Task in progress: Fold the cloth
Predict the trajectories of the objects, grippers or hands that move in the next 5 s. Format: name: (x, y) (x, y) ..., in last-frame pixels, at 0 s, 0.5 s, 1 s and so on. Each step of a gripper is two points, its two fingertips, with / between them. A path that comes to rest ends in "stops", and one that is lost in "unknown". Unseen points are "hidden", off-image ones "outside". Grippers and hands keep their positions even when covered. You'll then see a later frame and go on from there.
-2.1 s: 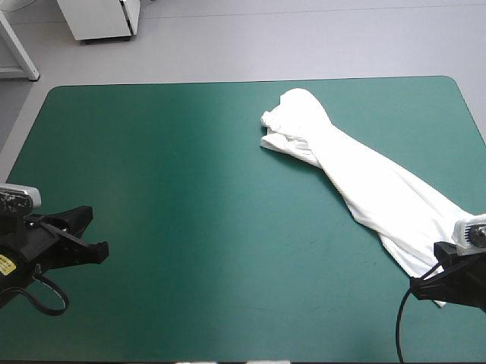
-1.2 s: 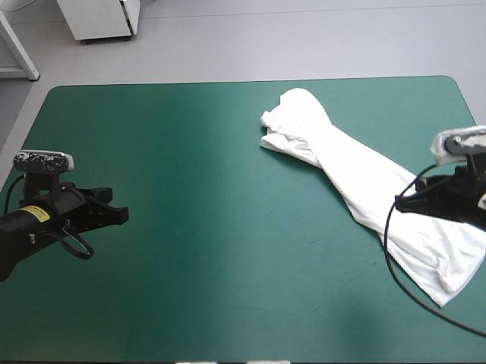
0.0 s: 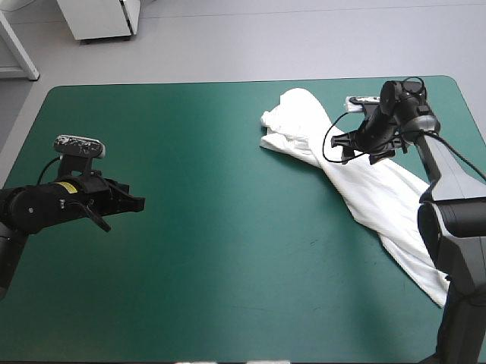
white T-shirt: (377, 196) (376, 196) (338, 200) (299, 204) (247, 235) (242, 247) (238, 254) stops
left gripper: (126, 185)/(129, 189) (126, 185)/(129, 189) (126, 185)/(129, 189) (126, 185)/(129, 189) (126, 185)/(129, 189) (121, 185)/(129, 190) (111, 192)/(125, 201) (105, 205)/(123, 213) (116, 212)/(134, 220) (127, 224)/(143, 231) (136, 238)/(148, 242)
right gripper: (345, 162)/(373, 163) (337, 175)/(356, 173) (294, 193)/(307, 191) (251, 211)/(257, 210) (199, 269)/(203, 268) (217, 242)/(227, 239) (263, 228)/(277, 222) (319, 232)/(319, 213) (339, 228)/(332, 201) (347, 223)/(339, 196) (352, 226)/(343, 199)

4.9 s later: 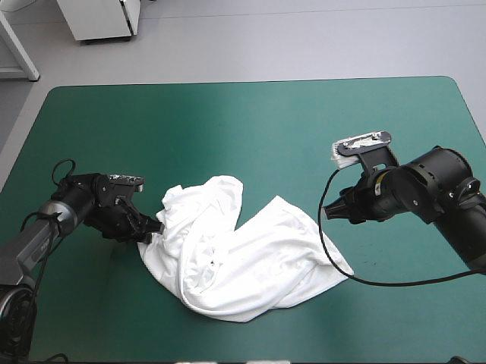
white T-shirt: (238, 254) (238, 254) (238, 254) (238, 254) (245, 220) (253, 173) (262, 127) (256, 162) (260, 193) (263, 203) (263, 205)
left gripper: (135, 238)/(148, 242) (138, 238)/(144, 239) (139, 237)/(143, 239) (139, 237)/(143, 239) (124, 178)/(128, 180) (104, 97)/(108, 100) (84, 16)/(88, 20) (54, 0)/(58, 1) (112, 50)/(116, 52) (154, 101)/(158, 103) (167, 127)/(170, 127)
right gripper: (352, 221)/(343, 193) (351, 261)/(345, 239) (346, 275)/(342, 257) (341, 275)/(341, 268) (373, 211)/(375, 207) (419, 123)/(421, 119) (464, 35)/(467, 30) (476, 1)/(478, 0) (401, 64)/(405, 62) (354, 114)/(357, 113) (358, 121)/(362, 120)

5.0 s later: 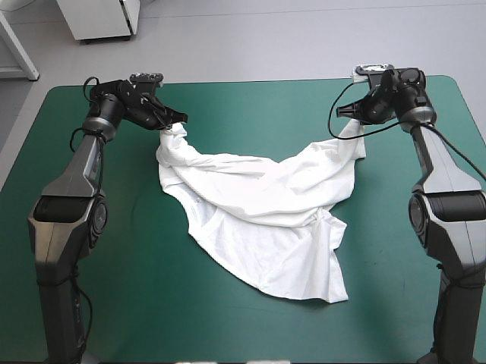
left gripper: (167, 127)/(171, 128) (164, 127)/(172, 127) (159, 127)/(174, 127) (156, 135)/(172, 136) (154, 143)/(170, 146) (159, 150)/(168, 152) (164, 153)/(167, 154) stops
right gripper: (358, 121)/(362, 121) (360, 124)/(371, 124) (365, 111)/(383, 111) (378, 89)/(397, 91) (391, 68)/(410, 72) (392, 84)/(411, 90) (368, 186)/(372, 175) (352, 261)/(345, 239) (347, 293)/(337, 272) (343, 306)/(333, 292) (335, 295)/(337, 292)

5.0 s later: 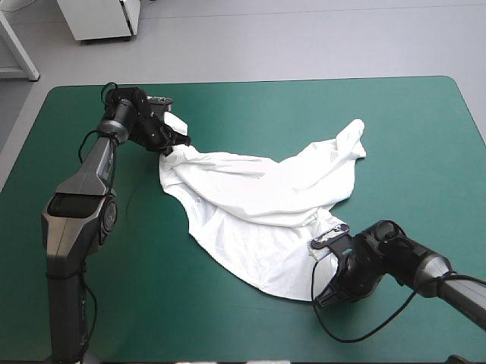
white T-shirt: (264, 206) (260, 192) (273, 145) (282, 103) (253, 112) (251, 151) (257, 196) (259, 200) stops
left gripper: (164, 153)/(167, 154) (160, 125)/(163, 126) (140, 64)/(144, 65) (115, 7)/(119, 9) (45, 1)/(50, 2) (89, 38)/(93, 39) (161, 86)/(165, 88) (175, 115)/(178, 116) (173, 115)/(188, 114) (148, 91)/(166, 90) (110, 71)/(131, 72)
right gripper: (335, 298)/(337, 295) (340, 231)/(343, 228) (413, 123)/(416, 119) (480, 23)/(484, 18) (484, 4)/(484, 3) (425, 45)/(427, 45) (350, 101)/(354, 100) (356, 124)/(360, 123) (356, 119)/(372, 120) (363, 98)/(384, 101) (370, 87)/(388, 93)

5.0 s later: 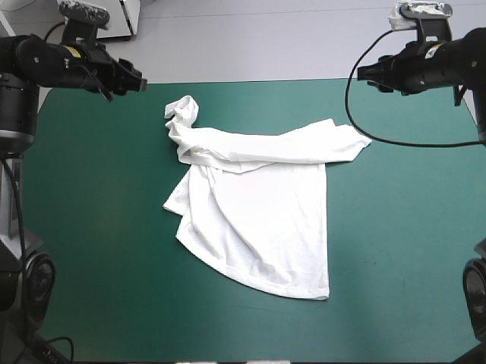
white T-shirt: (260, 200) (260, 200) (260, 200) (260, 200) (260, 200) (260, 200) (260, 200) (260, 200) (260, 200) (260, 198) (268, 158)
left gripper: (109, 67)/(131, 68) (120, 146)/(140, 145) (142, 179)/(160, 185) (154, 190)/(166, 194) (165, 201)/(172, 203) (172, 207)/(175, 208) (172, 207)/(175, 208) (172, 207)/(175, 208) (172, 207)/(175, 208) (171, 201)/(175, 201) (165, 113)/(169, 116)
right gripper: (370, 83)/(389, 90) (371, 176)/(367, 148) (385, 228)/(377, 197) (386, 253)/(377, 222) (386, 279)/(377, 248) (382, 301)/(370, 271) (361, 308)/(343, 282) (331, 299)/(314, 279) (319, 294)/(315, 290) (319, 288)/(317, 285) (338, 169)/(341, 166)

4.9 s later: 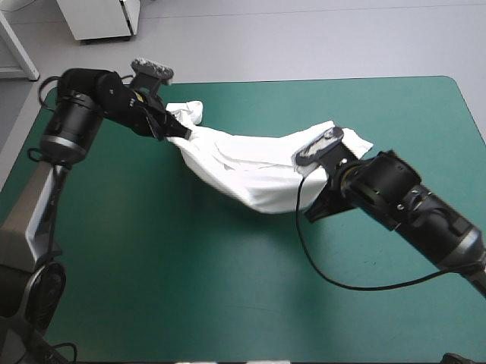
white T-shirt: (266, 161) (282, 135) (294, 123) (275, 146) (268, 92) (270, 50) (271, 92) (272, 113) (273, 153) (273, 202) (272, 223)
left gripper: (169, 124)/(172, 127) (138, 25)/(142, 28) (89, 4)/(93, 4) (98, 0)/(103, 0) (116, 0)/(120, 0) (144, 0)/(148, 0) (176, 63)/(180, 64) (182, 98)/(186, 99) (164, 178)/(168, 180) (147, 266)/(151, 268) (137, 303)/(141, 306)
right gripper: (330, 184)/(333, 180) (401, 55)/(405, 52) outside (440, 0)/(444, 0) outside (389, 0)/(393, 0) (356, 64)/(360, 63) (356, 120)/(359, 119) (377, 205)/(380, 203) (395, 293)/(398, 290) (401, 318)/(404, 315)

